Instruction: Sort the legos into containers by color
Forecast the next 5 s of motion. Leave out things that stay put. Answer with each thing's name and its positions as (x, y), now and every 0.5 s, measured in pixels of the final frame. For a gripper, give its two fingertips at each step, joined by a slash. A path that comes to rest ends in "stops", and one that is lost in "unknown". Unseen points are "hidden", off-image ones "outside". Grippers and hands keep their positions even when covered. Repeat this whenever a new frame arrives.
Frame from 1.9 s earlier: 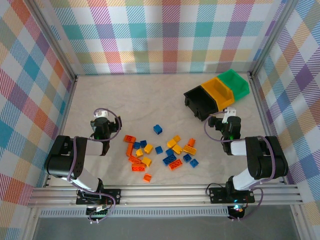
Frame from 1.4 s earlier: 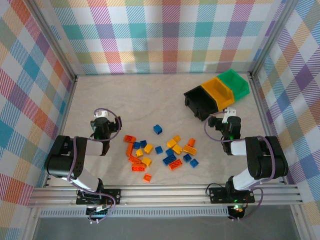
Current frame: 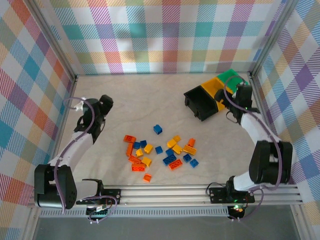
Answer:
black bin: (201, 103) (201, 103) (185, 103) (169, 103) (157, 104) (157, 104) (155, 104) (151, 106) (147, 110) (142, 114) (142, 114)
yellow bin: (218, 94) (218, 94) (204, 98) (190, 102) (179, 105) (179, 105) (178, 105) (174, 107) (169, 110) (165, 113) (165, 113)
green bin: (234, 85) (234, 85) (222, 93) (211, 100) (202, 107) (202, 107) (201, 107) (197, 108) (192, 110) (188, 113) (188, 113)
robot's left gripper: (98, 112)/(107, 99) (123, 117)/(132, 108) (127, 119)/(137, 111) (133, 108)/(141, 102) (130, 113)/(140, 105) (128, 119)/(138, 110) (127, 121)/(138, 112) (126, 122)/(137, 113) stops
robot's right gripper: (219, 95)/(232, 103) (207, 98)/(220, 104) (184, 103)/(197, 106) (160, 111)/(173, 113) (169, 103)/(183, 105) (186, 101)/(198, 104) (189, 106)/(192, 106) (177, 108)/(179, 108) (174, 113)/(177, 113) (172, 113)/(179, 113) (174, 113)/(186, 115)

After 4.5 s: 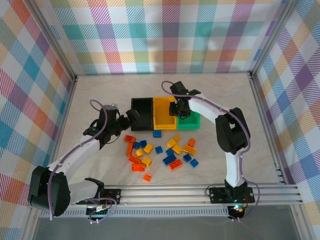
small orange brick: (191, 143) (191, 143) (191, 143) (192, 143) (189, 126) hidden hidden (188, 106) stops
robot's left gripper: (124, 125)/(137, 116) (124, 124)/(136, 114) (124, 128)/(136, 119) (124, 128)/(136, 119) (124, 128)/(136, 119) (121, 134)/(134, 125) (125, 137)/(139, 130) (141, 143)/(153, 145) (144, 146)/(152, 149) (148, 148)/(156, 151) (146, 130)/(152, 131)
robot's right gripper: (172, 113)/(179, 113) (174, 113)/(186, 114) (187, 138)/(199, 141) (189, 141)/(196, 143) (187, 128)/(192, 130) (183, 105)/(189, 106) (181, 104)/(191, 106) (184, 121)/(194, 123) (185, 120)/(196, 122) (187, 119)/(197, 121) (188, 118)/(198, 120)

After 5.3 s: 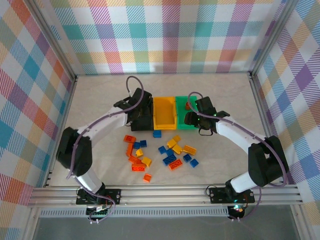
small blue brick: (194, 163) (194, 163) (194, 163) (194, 163) hidden hidden hidden hidden hidden (161, 109) (161, 109)
robot's left gripper: (139, 111)/(144, 110) (138, 110)/(148, 108) (138, 113)/(155, 109) (133, 134)/(149, 130) (132, 133)/(148, 128) (130, 134)/(146, 129) (130, 134)/(146, 130) (128, 137)/(144, 132) (126, 139)/(142, 133) stops
robot's right gripper: (188, 120)/(198, 122) (188, 121)/(199, 124) (186, 134)/(197, 135) (187, 155)/(199, 154) (189, 165)/(201, 164) (192, 165)/(200, 164) (188, 153)/(194, 152) (161, 114)/(166, 114) (158, 112)/(168, 111) (169, 130)/(180, 129) (171, 150)/(181, 146)

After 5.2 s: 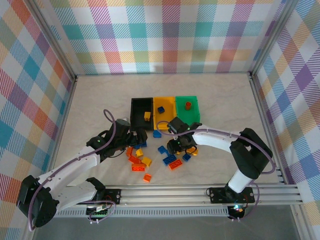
small yellow brick: (178, 149) (178, 150) hidden hidden hidden hidden (140, 121) stops
long yellow brick: (191, 151) (192, 151) (197, 154) (199, 155) stops
robot's left gripper: (127, 140)/(143, 135) (127, 139)/(143, 134) (127, 140)/(144, 135) (128, 140)/(144, 135) (126, 139)/(142, 134) (123, 140)/(139, 135) (122, 142)/(138, 136) (138, 146)/(150, 146) (137, 150)/(148, 150) (141, 152)/(151, 152) (141, 153)/(148, 154)
robot's right gripper: (172, 150)/(180, 147) (172, 150)/(180, 147) (180, 153)/(188, 150) (178, 150)/(184, 148) (168, 132)/(173, 130) (140, 112)/(145, 110) (138, 112)/(148, 109) (153, 119)/(164, 117) (165, 127)/(176, 125) (169, 125)/(180, 124) (170, 125)/(181, 124)

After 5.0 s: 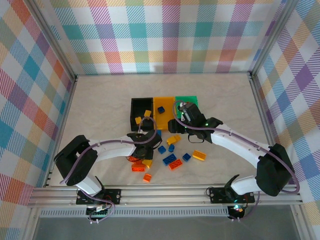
long orange brick: (175, 164) (175, 164) (175, 164) (175, 164) (175, 164) (175, 164) (171, 167) (167, 169) (163, 172) stops
small blue brick: (186, 157) (186, 157) (186, 157) (186, 157) (186, 157) (186, 157) (183, 160) (178, 163) (174, 166) stops
robot's left gripper: (141, 153)/(148, 154) (145, 145)/(151, 145) (141, 111)/(146, 110) (140, 111)/(148, 110) (137, 110)/(154, 106) (136, 135)/(153, 131) (135, 136)/(152, 132) (135, 136)/(152, 133) (135, 136)/(151, 132) (131, 137)/(147, 133) (117, 142)/(133, 136)
robot's right gripper: (170, 125)/(181, 124) (173, 124)/(184, 123) (175, 124)/(186, 124) (177, 129)/(188, 129) (182, 140)/(193, 140) (193, 148)/(206, 150) (190, 149)/(202, 151) (188, 159)/(198, 160) (190, 159)/(199, 160) (185, 146)/(190, 145) (142, 111)/(147, 110)

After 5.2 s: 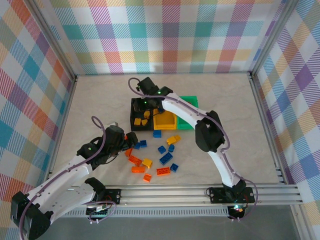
long orange brick: (129, 149) (129, 149) (129, 149) (133, 146) (141, 138) (168, 116) (184, 106) (186, 113) stops
robot's left gripper: (116, 143)/(133, 137) (120, 146)/(135, 140) (123, 149)/(135, 147) (128, 147)/(132, 146) (131, 143)/(135, 143) (169, 111)/(173, 111) (185, 102)/(189, 102) (182, 103)/(194, 104) (163, 112)/(181, 112) (132, 135)/(150, 132) (126, 138)/(143, 133)
robot's right gripper: (137, 108)/(142, 107) (136, 109)/(146, 107) (149, 114)/(159, 113) (154, 116)/(164, 116) (160, 117)/(170, 117) (186, 124)/(197, 126) (190, 129)/(201, 131) (188, 130)/(199, 132) (173, 147)/(183, 146) (167, 146)/(177, 146) (173, 147)/(179, 147)

